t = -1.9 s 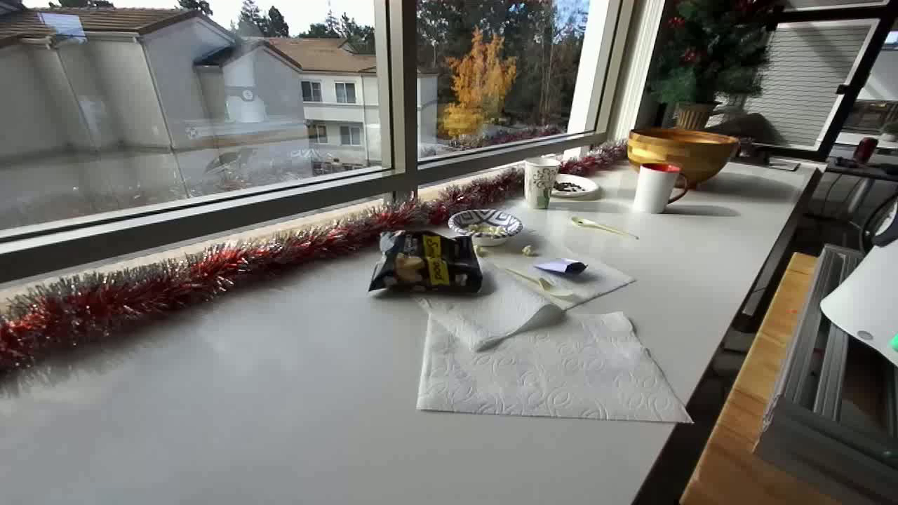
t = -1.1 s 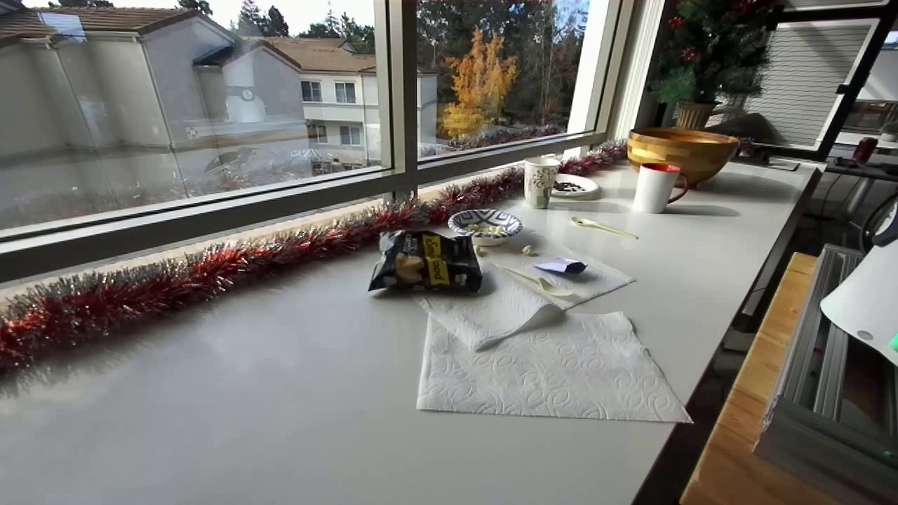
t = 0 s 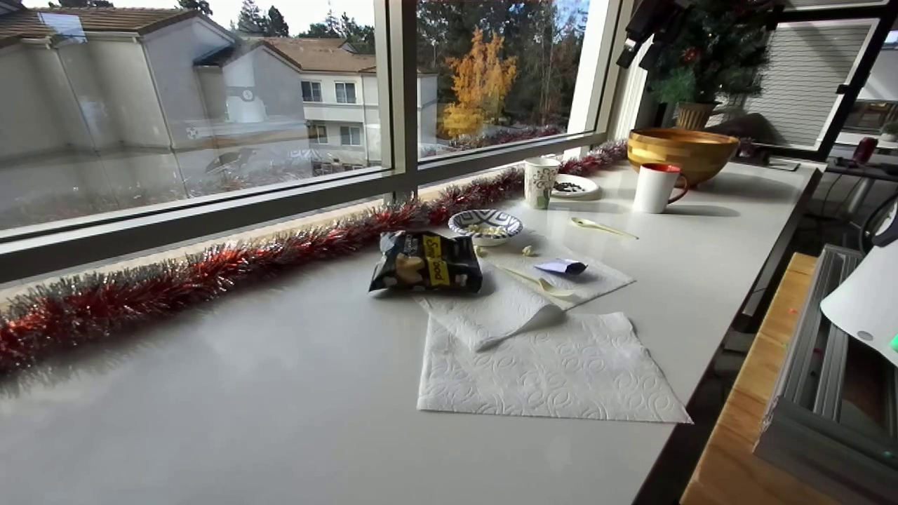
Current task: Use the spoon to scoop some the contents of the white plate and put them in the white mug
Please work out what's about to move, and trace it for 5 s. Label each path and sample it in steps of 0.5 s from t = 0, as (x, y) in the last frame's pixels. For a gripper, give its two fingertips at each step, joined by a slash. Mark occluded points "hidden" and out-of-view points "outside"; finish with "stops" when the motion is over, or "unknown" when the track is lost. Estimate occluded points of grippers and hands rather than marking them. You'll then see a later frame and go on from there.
gripper: (643, 69)/(622, 67) (630, 112)/(612, 115) (619, 147)/(602, 152) (631, 158)/(613, 165) (630, 159)/(614, 166) (636, 173)/(622, 183) (638, 174)/(624, 186) (635, 189)/(622, 201) (636, 219)/(621, 232) (624, 222)/(609, 233) (612, 223)/(599, 232)

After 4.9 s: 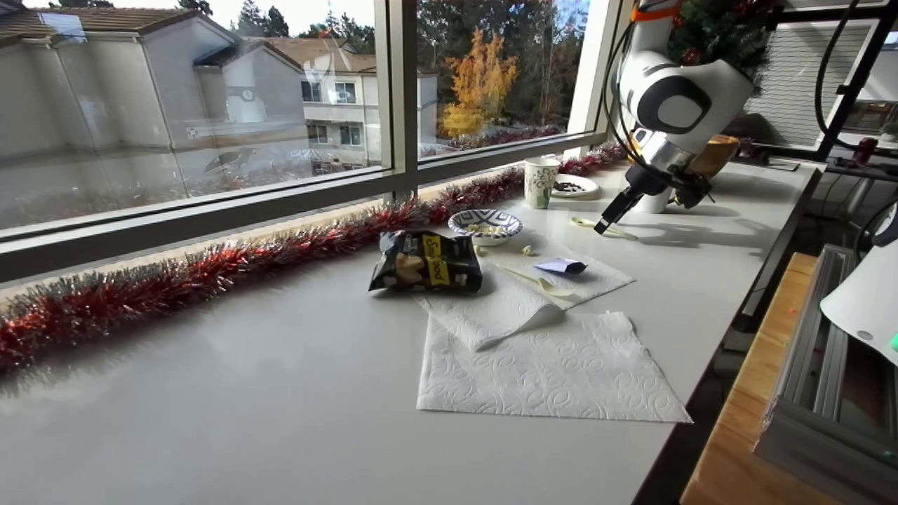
pale yellow plastic spoon: (602, 226) (602, 226) (602, 226) (618, 210) (634, 220) (627, 203) (620, 186) (612, 175) (605, 164) (598, 162) (591, 168)
gripper: (613, 222)/(600, 232) (603, 224)/(597, 230) (600, 225)/(598, 227) (617, 208)/(615, 210) (633, 217)/(630, 218) (625, 210)/(623, 211) (618, 187)/(616, 188) (611, 171)/(609, 172) (607, 157)/(604, 157) (604, 160)/(601, 160) (598, 170)/(595, 171)

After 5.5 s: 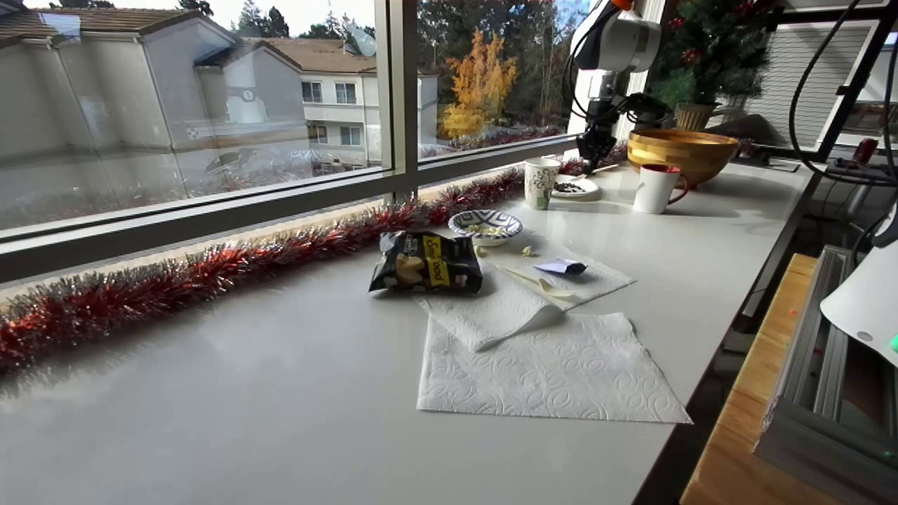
pale yellow plastic spoon: (585, 174) (575, 172) (565, 170) (561, 173) (560, 177) (562, 181) (567, 182) (573, 182) (580, 182) (587, 182) (589, 175)
white plate with dark food: (568, 187) (568, 187) (568, 187) (568, 187) (568, 187) (569, 187) (572, 186) (579, 185) (584, 184) stops
gripper: (593, 174)/(590, 174) (576, 178)/(572, 177) (562, 176)/(558, 174) (556, 182)/(552, 180) (559, 184)/(556, 182) (566, 184)/(563, 182) (572, 185)/(568, 183) (578, 183)/(574, 182) (587, 182)/(583, 182) (596, 182)/(592, 181) (596, 172)/(592, 172)

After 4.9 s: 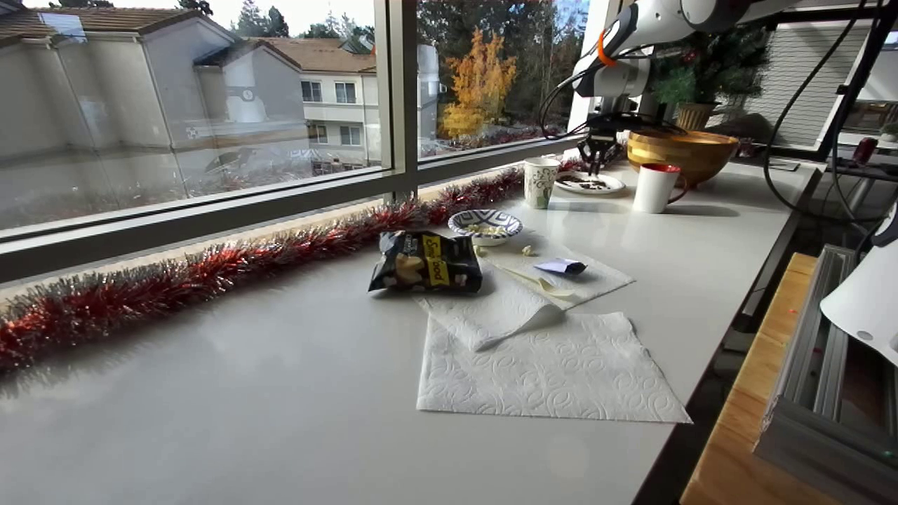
pale yellow plastic spoon: (589, 177) (591, 161) (600, 154) (630, 153) (659, 151) (680, 151) (684, 152) (685, 154) (683, 159) (681, 151) (681, 147)
gripper: (597, 175)/(593, 174) (600, 159)/(596, 159) (608, 152)/(603, 152) (617, 148)/(612, 148) (648, 147)/(643, 147) (699, 146)/(692, 146) (699, 146)/(692, 146) (688, 153)/(682, 154) (684, 157)/(678, 159) (681, 148)/(675, 151) (678, 143)/(673, 146)

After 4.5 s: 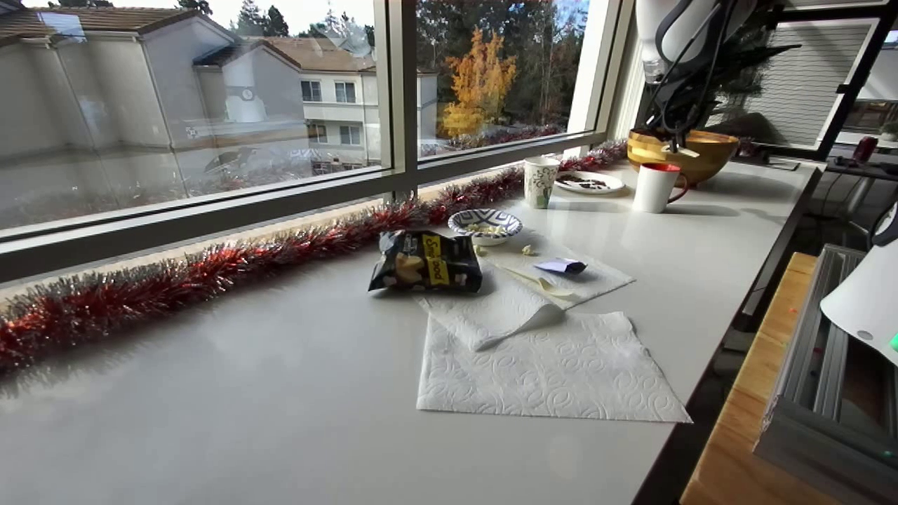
pale yellow plastic spoon: (681, 150) (681, 146) (680, 143) (675, 142) (671, 142) (671, 135) (671, 126) (663, 129) (634, 145) (586, 157) (568, 158)
gripper: (681, 148)/(674, 150) (678, 143)/(673, 146) (682, 137)/(677, 141) (685, 136)/(681, 141) (683, 134)/(680, 139) (683, 133)/(680, 138) (689, 116)/(685, 121) (668, 126)/(662, 129) (637, 144)/(632, 145) (577, 157)/(572, 157) (570, 157)/(566, 157)

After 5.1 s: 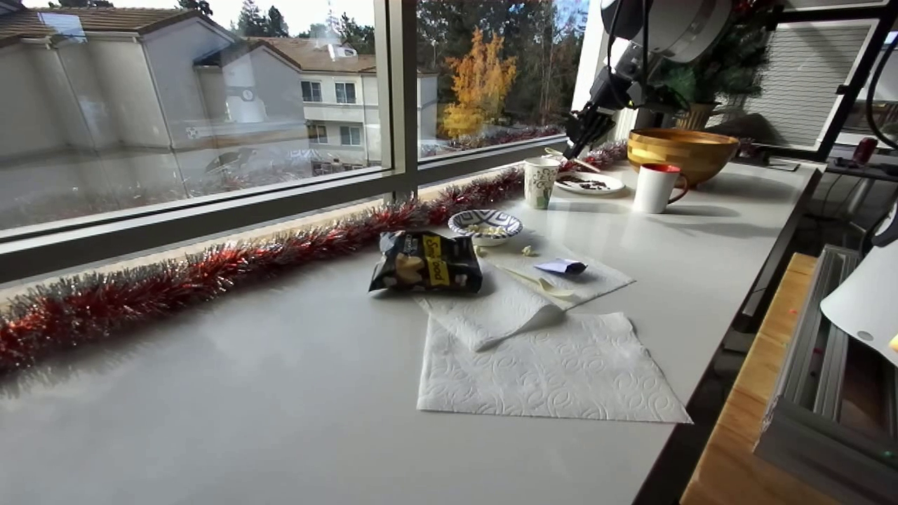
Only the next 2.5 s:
pale yellow plastic spoon: (570, 159) (574, 174) (579, 191) (572, 224) (567, 240) (567, 240)
gripper: (571, 158)/(567, 158) (575, 173)/(572, 173) (575, 189)/(572, 190) (570, 222)/(567, 223) (567, 232)/(561, 236) (573, 183)/(559, 189)

